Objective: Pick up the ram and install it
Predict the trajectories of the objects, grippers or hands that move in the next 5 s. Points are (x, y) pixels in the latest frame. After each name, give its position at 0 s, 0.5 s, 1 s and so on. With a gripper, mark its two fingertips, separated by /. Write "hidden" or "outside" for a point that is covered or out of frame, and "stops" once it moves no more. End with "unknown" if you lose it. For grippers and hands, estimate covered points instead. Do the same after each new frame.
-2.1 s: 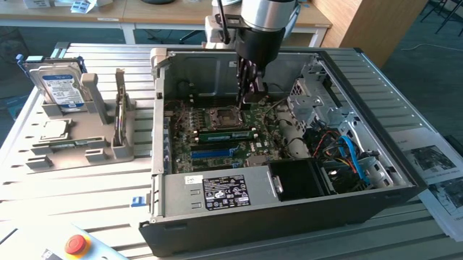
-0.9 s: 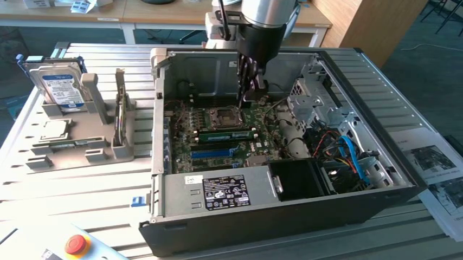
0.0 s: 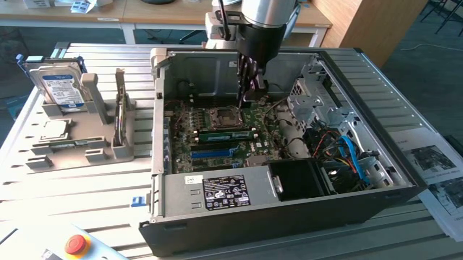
gripper: (242, 100)/(244, 107) (242, 101)/(244, 106) (243, 103)/(243, 104) (243, 103)/(243, 104) (243, 103)/(243, 104) (243, 103)/(243, 104) (246, 103)/(246, 104) (250, 103)/(250, 103) (256, 103)/(256, 103) (261, 103)/(262, 103) (261, 103)/(262, 103)

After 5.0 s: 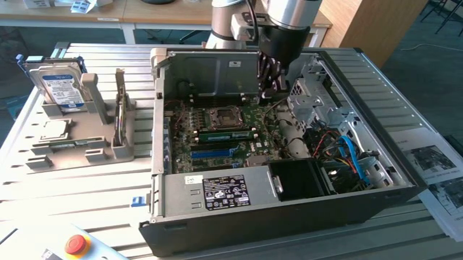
gripper: (261, 103)/(262, 103) (261, 104)/(261, 104) (261, 105)/(261, 105) (261, 107)/(261, 107) (260, 109)/(260, 110) (259, 112)/(259, 112) (259, 114)/(259, 114) (258, 116)/(258, 116) (257, 118)/(258, 118) (257, 120)/(257, 120) (256, 122)/(256, 122)

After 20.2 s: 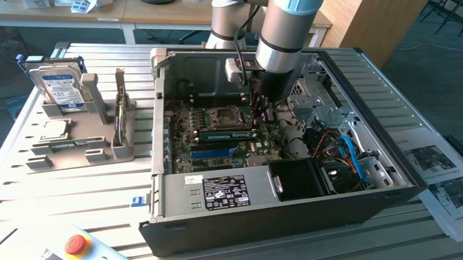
gripper: (254, 127)/(254, 127) (253, 127)/(253, 127) (249, 127)/(249, 128) (244, 128)/(244, 128) (239, 128)/(239, 128) (234, 128)/(234, 129) (229, 129)/(229, 129) (225, 129)/(225, 129) stops

